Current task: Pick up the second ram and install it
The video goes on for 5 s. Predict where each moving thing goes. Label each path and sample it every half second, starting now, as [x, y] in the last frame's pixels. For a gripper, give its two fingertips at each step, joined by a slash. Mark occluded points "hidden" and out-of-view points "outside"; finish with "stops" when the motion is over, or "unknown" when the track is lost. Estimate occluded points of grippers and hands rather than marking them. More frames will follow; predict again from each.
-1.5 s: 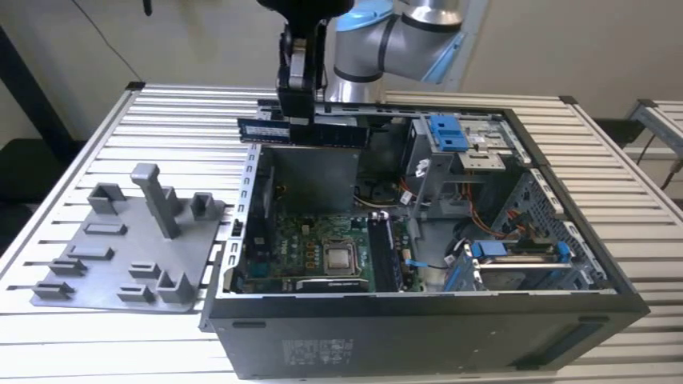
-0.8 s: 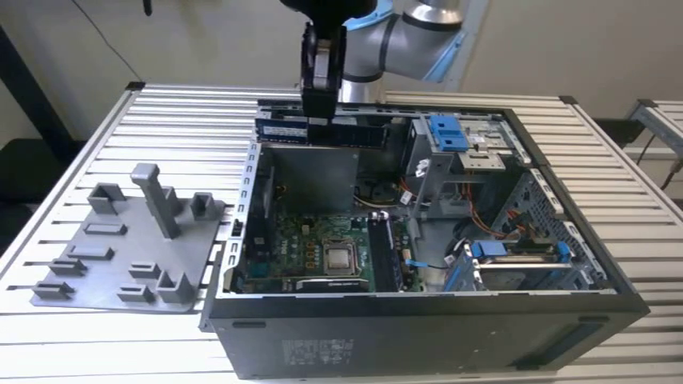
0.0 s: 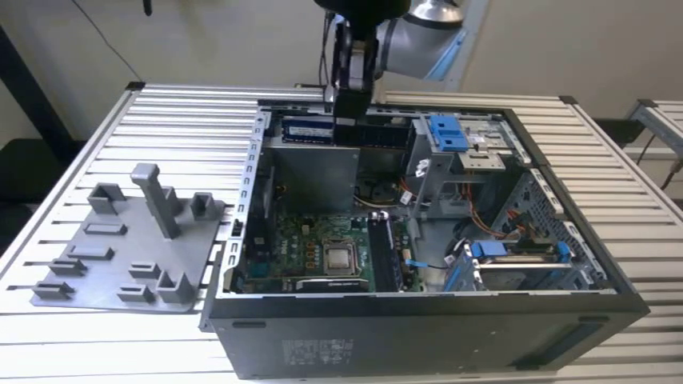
blue RAM stick: [347, 134] [363, 135] [379, 135] [391, 136] [403, 136] [415, 136] [427, 137] stops
gripper: [338, 136]/[338, 139] [354, 136]/[354, 139] [369, 136]/[370, 139] [385, 136]/[385, 139] [399, 137]/[399, 139] [410, 137]/[411, 139] [418, 137]/[419, 139] stops

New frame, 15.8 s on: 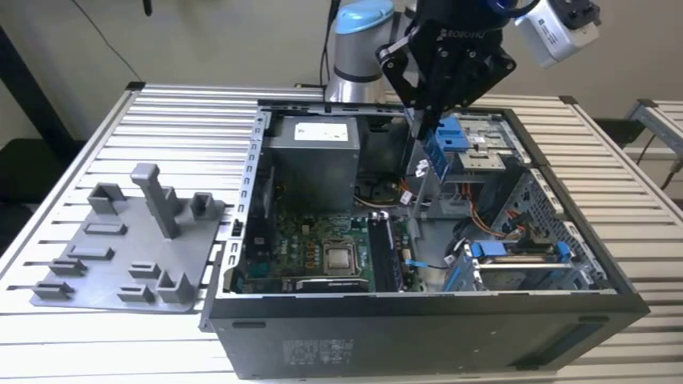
blue RAM stick: [428, 141] [427, 141] [427, 142] [427, 142] [426, 144] [426, 147] [425, 150] [423, 155] [423, 159] [421, 162] [420, 164]
gripper: [423, 134]/[420, 134] [424, 134]/[420, 134] [424, 134]/[420, 134] [424, 134]/[420, 134] [423, 136]/[420, 136] [423, 139]/[419, 139] [422, 142]/[418, 142] [421, 146]/[417, 146] [420, 150]/[416, 150] [419, 153]/[415, 153] [418, 155]/[414, 155]

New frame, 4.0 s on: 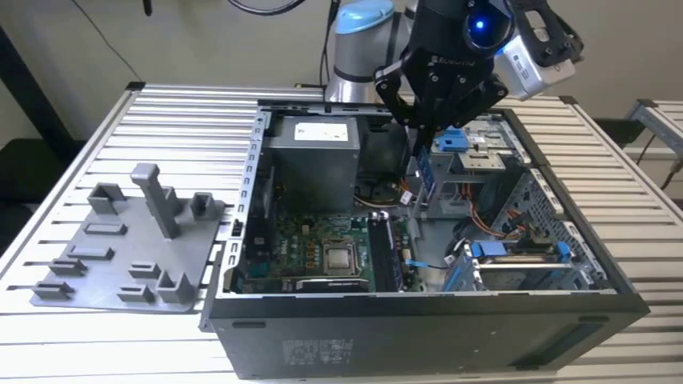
blue RAM stick: [423, 159] [421, 162] [420, 164] [419, 167] [419, 170] [418, 173] [417, 175] [417, 177] [416, 178] stops
gripper: [420, 150]/[416, 150] [419, 153]/[415, 153] [418, 155]/[414, 155] [417, 158]/[414, 158] [417, 160]/[413, 160] [416, 162]/[413, 162] [416, 165]/[412, 165] [415, 167]/[412, 167] stops

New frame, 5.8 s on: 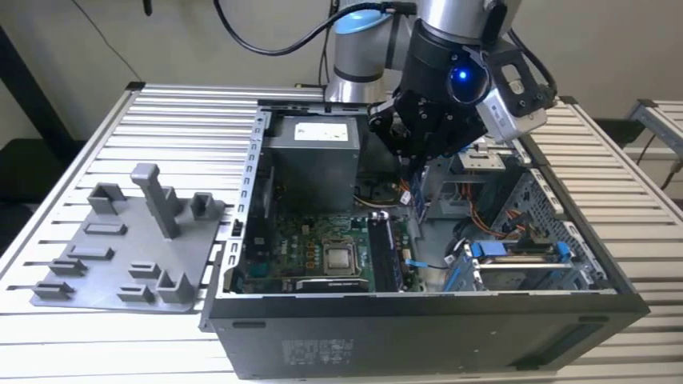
blue RAM stick: [414, 189] [412, 194] [409, 199] [406, 204] [404, 209] [401, 213] [397, 219] [394, 224] [393, 228] stops
gripper: [413, 175]/[409, 175] [411, 179]/[407, 179] [408, 184]/[405, 184] [407, 189]/[403, 189] [406, 193]/[403, 193] [402, 198]/[399, 198] [396, 203]/[392, 203] [394, 207]/[391, 207] [393, 212]/[390, 212] stops

